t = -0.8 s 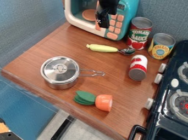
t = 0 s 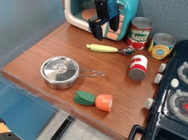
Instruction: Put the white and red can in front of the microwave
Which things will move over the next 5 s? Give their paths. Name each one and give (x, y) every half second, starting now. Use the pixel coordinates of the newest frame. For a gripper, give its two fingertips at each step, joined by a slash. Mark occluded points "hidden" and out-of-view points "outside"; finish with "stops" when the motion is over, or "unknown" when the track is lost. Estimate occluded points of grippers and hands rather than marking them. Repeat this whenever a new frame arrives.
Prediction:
white and red can: (138, 68) (137, 68) (137, 68) (137, 68) (137, 68) (126, 59) (101, 30) (84, 23) (74, 31) (73, 32) (73, 34)
black robot gripper: (100, 40)/(115, 31) (110, 53)/(128, 49) (121, 65)/(141, 68) (125, 72)/(146, 78) (126, 74)/(146, 78) (114, 64)/(135, 66) (92, 38)/(111, 35) (77, 32)/(94, 27) (69, 39)/(84, 34) (68, 40)/(83, 35) (67, 42)/(84, 36)

